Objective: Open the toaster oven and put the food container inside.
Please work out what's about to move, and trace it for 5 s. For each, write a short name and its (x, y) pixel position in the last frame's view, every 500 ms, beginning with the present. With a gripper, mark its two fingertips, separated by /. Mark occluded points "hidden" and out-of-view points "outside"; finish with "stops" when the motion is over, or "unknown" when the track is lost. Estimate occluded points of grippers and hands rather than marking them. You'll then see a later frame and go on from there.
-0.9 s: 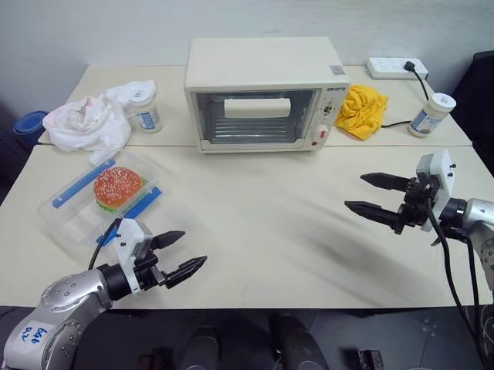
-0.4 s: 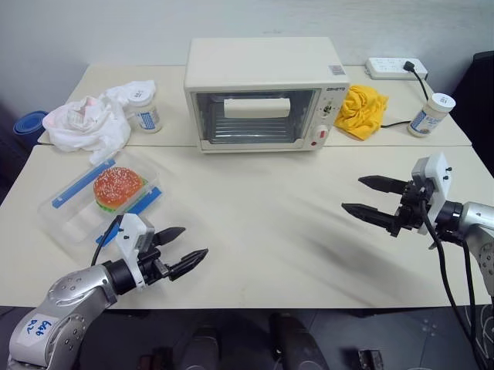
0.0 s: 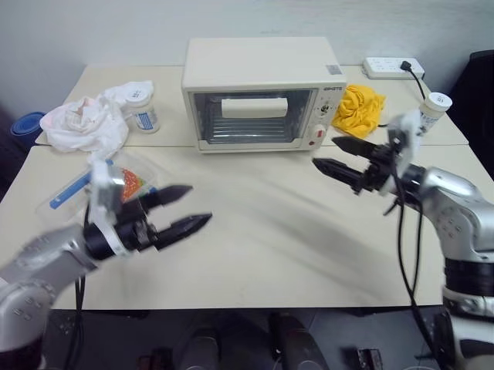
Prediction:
glass toaster oven door: (254, 118) (254, 118) (247, 127) (250, 147) (254, 167) (252, 175) (252, 177) (252, 177) (252, 177) (252, 177) (259, 177)
clear food container with burger: (103, 200) (103, 200) (94, 203) (98, 202) (103, 200) (103, 200) (103, 200) (103, 200) (105, 200) (119, 200) (203, 177)
left gripper: (193, 187)/(212, 215) (149, 127)/(171, 160) (153, 115)/(177, 143) (189, 140)/(199, 155) (225, 165)/(222, 167) (184, 193)/(190, 204) (80, 216)/(112, 227) (66, 224)/(68, 229) (87, 221)/(87, 228) (87, 218)/(89, 228) (166, 189)/(166, 202)
right gripper: (331, 139)/(312, 160) (295, 116)/(273, 135) (276, 127)/(259, 150) (294, 166)/(278, 192) (312, 205)/(298, 234) (314, 180)/(305, 214) (295, 157)/(292, 192) (283, 158)/(284, 193) (291, 162)/(290, 197) (304, 168)/(303, 202) (321, 168)/(313, 200)

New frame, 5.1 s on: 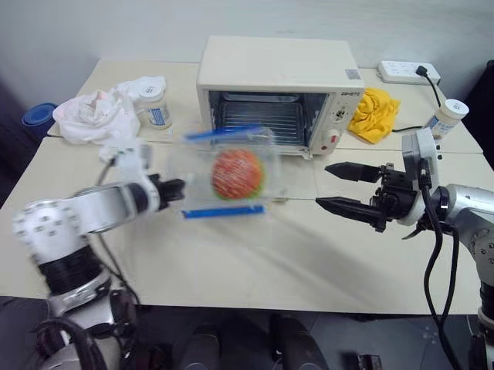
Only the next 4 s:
glass toaster oven door: (261, 177) (261, 177) (259, 177) (255, 177) (257, 177) (252, 177) (252, 177) (252, 177) (252, 135)
clear food container with burger: (223, 171) (246, 160) (251, 162) (250, 164) (254, 156) (251, 124) (247, 115) stops
left gripper: (185, 182)/(185, 195) (207, 166)/(211, 173) (206, 138)/(206, 145) (202, 154)/(200, 158) (234, 191)/(232, 194) (239, 158)/(236, 162) (223, 143)/(220, 149) (181, 156)/(188, 187) (165, 151)/(175, 186)
right gripper: (324, 168)/(315, 200) (332, 176)/(318, 204) (332, 186)/(318, 212) (316, 201)/(309, 217) (287, 195)/(290, 199) (287, 150)/(289, 155) (293, 150)/(295, 156) (299, 196)/(301, 201) (335, 146)/(326, 154)

